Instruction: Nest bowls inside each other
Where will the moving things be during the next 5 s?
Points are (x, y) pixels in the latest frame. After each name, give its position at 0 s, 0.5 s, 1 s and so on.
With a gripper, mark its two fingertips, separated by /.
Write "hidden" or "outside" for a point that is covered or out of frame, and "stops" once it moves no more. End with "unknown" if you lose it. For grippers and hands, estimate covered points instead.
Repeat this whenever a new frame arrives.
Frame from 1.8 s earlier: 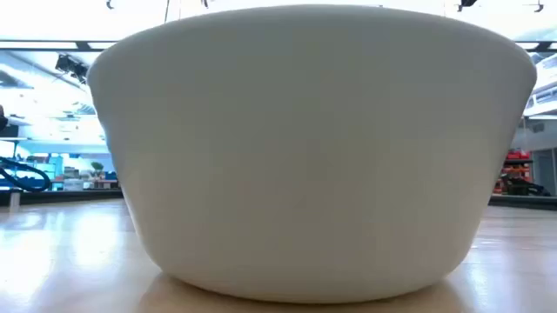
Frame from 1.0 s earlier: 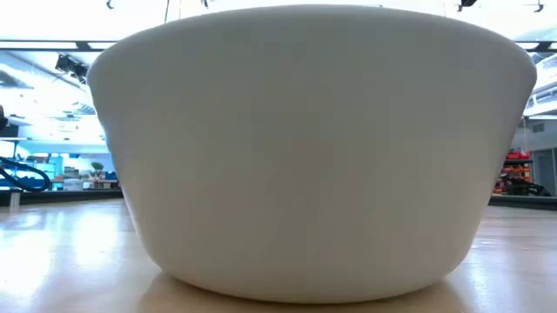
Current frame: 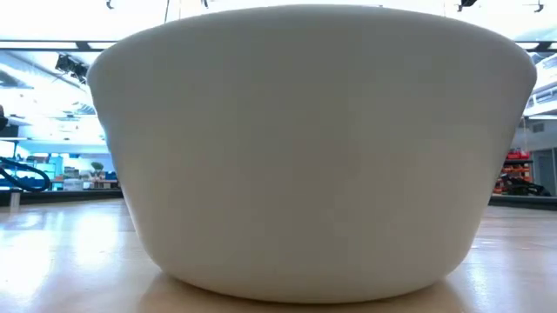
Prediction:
left gripper: outside outside outside (190, 66)/(190, 66) (195, 85)/(195, 85) (197, 111)/(197, 111) (194, 126)/(194, 126) (191, 131)/(191, 131) (191, 131)/(190, 131) stops
right gripper: outside outside outside (402, 54)/(409, 57) (375, 74)/(382, 77) (354, 105)/(362, 108) (351, 126)/(359, 129) (346, 137)/(354, 140) (339, 145)/(347, 149) (332, 153)/(339, 157) (322, 161)/(327, 166)

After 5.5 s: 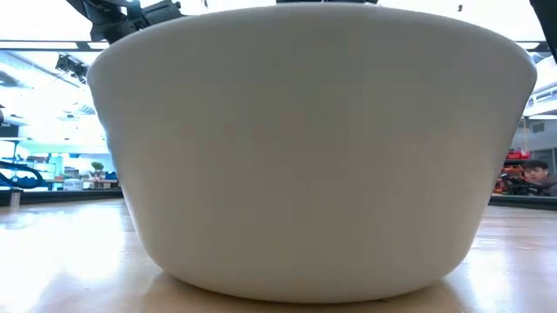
right gripper: (310, 170)/(313, 174) (313, 161)/(315, 163) (319, 139)/(321, 141) (316, 131)/(318, 133) (314, 137)/(315, 139) (314, 146)/(316, 148) (315, 152)/(319, 155) (319, 151)/(324, 155) (322, 157)/(327, 160) (326, 160)/(329, 163) (324, 148)/(326, 150)

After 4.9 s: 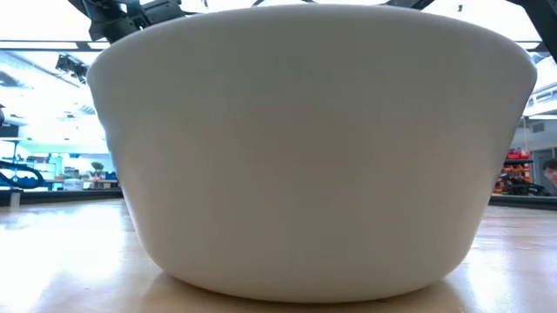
white bowl: (312, 154) (312, 154) (312, 154) (312, 154) (312, 154) (339, 150) (348, 157) (309, 179) (308, 183) (311, 176) (307, 178)
pink bowl: hidden hidden (302, 37) (328, 10) (357, 5) (361, 32) (341, 74) (310, 117) (309, 148) (312, 142) (306, 146)
light blue bowl: hidden hidden (302, 23) hidden hidden hidden hidden (313, 88) (310, 128) (313, 126) (306, 131)
right gripper: (326, 158)/(327, 160) (320, 106)/(322, 109) (314, 54)/(316, 57) (330, 15)/(332, 19) (349, 11)/(350, 16) (351, 40)/(351, 45) (338, 81)/(338, 85) (320, 119)/(320, 123) (318, 143)/(318, 147) (320, 146)/(320, 149) (322, 141)/(323, 145)

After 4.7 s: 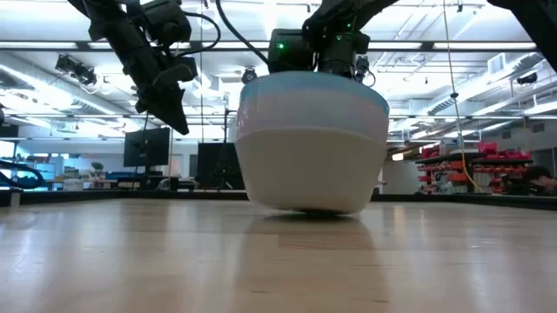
white bowl: (311, 171) (305, 183) (309, 184) (311, 185) (312, 185) stops
pink bowl: (312, 136) (302, 153) (309, 161) (311, 161) (312, 162) (312, 162) (312, 162) (315, 158) stops
light blue bowl: (314, 121) (300, 138) (307, 145) (310, 148) (312, 149) (312, 149) (312, 149) (315, 145) stops
left gripper: (187, 132)/(184, 134) (187, 132)/(184, 134) (187, 132)/(184, 134) (186, 133)/(183, 135) (203, 126)/(200, 127) (225, 111)/(223, 113) (230, 105)/(228, 107) (231, 104)/(228, 106) (238, 88)/(236, 91) (239, 59)/(237, 63) (212, 24)/(210, 28)
right gripper: (321, 144)/(321, 148) (323, 139)/(325, 143) (327, 143)/(329, 150) (328, 125)/(331, 136) (323, 103)/(326, 107) (319, 102)/(323, 102) (322, 119)/(325, 119) (329, 126)/(331, 127) (332, 89)/(335, 91) (347, 26)/(351, 30) outside

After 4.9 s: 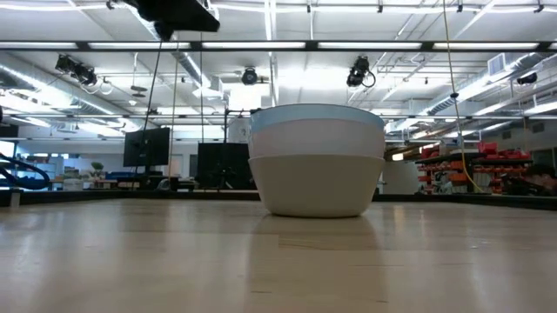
left gripper: (219, 26)/(218, 30) (182, 16)/(180, 20) (174, 13)/(172, 18) (165, 11)/(163, 16) (159, 9)/(158, 14) (164, 9)/(162, 14) (168, 9)/(166, 14) (158, 4)/(156, 7) (144, 0)/(142, 0) (138, 5)/(137, 6) (148, 31)/(148, 36)

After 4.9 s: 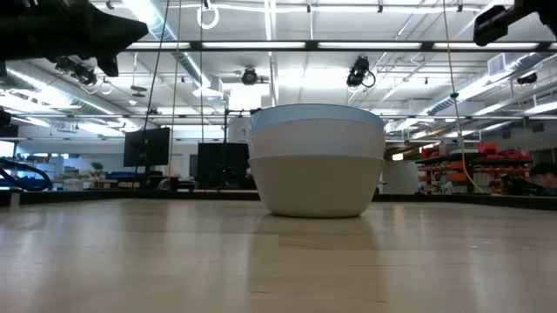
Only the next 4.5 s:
left gripper: (148, 27)/(147, 32) (150, 46)/(149, 51) (152, 65)/(151, 70) (154, 83)/(153, 88) (154, 94)/(153, 98) stops
right gripper: outside outside outside (467, 34)/(470, 39) (447, 68)/(450, 73) (447, 75)/(451, 80) stops

